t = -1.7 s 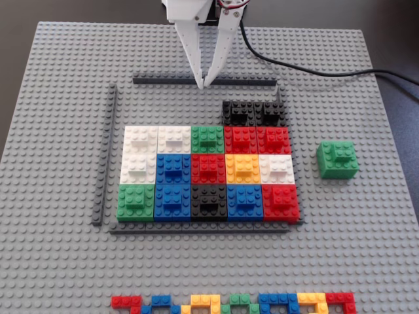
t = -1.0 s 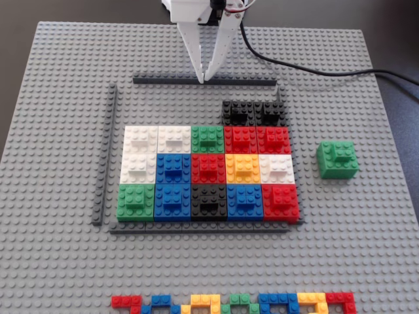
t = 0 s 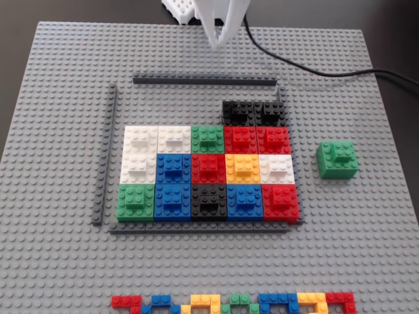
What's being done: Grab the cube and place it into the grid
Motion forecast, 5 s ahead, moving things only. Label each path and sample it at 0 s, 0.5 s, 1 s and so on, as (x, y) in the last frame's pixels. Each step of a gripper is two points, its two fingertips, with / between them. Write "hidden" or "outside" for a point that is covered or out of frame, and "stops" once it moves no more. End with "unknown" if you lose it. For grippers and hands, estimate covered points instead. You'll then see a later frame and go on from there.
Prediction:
white robot gripper: (214, 48)/(219, 46) (258, 34)/(263, 32) (305, 36)/(310, 33) (350, 96)/(356, 92) (343, 129)/(353, 128) (336, 137)/(366, 139) (336, 142)/(374, 144) (332, 147)/(368, 148) (332, 149)/(368, 150) (332, 151)/(366, 152) (334, 152)/(358, 152)

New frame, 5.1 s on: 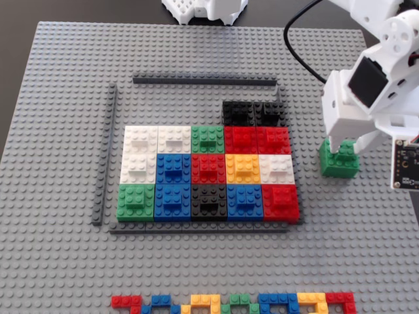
green brick cube: (340, 158) (343, 137) (340, 71) (263, 49) (216, 73) (203, 94) (204, 108) (206, 113) stops
white robot gripper: (334, 152)/(356, 152) (338, 130)/(361, 128) (331, 60)/(357, 56) (249, 32)/(278, 31) (205, 60)/(230, 60) (192, 83)/(215, 84) (193, 96)/(216, 98) (196, 103)/(218, 105) (197, 109)/(219, 110) (198, 111)/(219, 112) (198, 111)/(223, 114)

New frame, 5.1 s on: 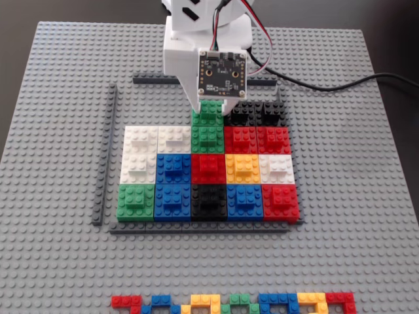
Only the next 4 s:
white robot gripper: (198, 111)/(224, 114) (198, 108)/(227, 111) (212, 53)/(246, 54) outside outside outside (214, 92)/(219, 89) (210, 92)/(216, 89) (208, 92)/(214, 90)

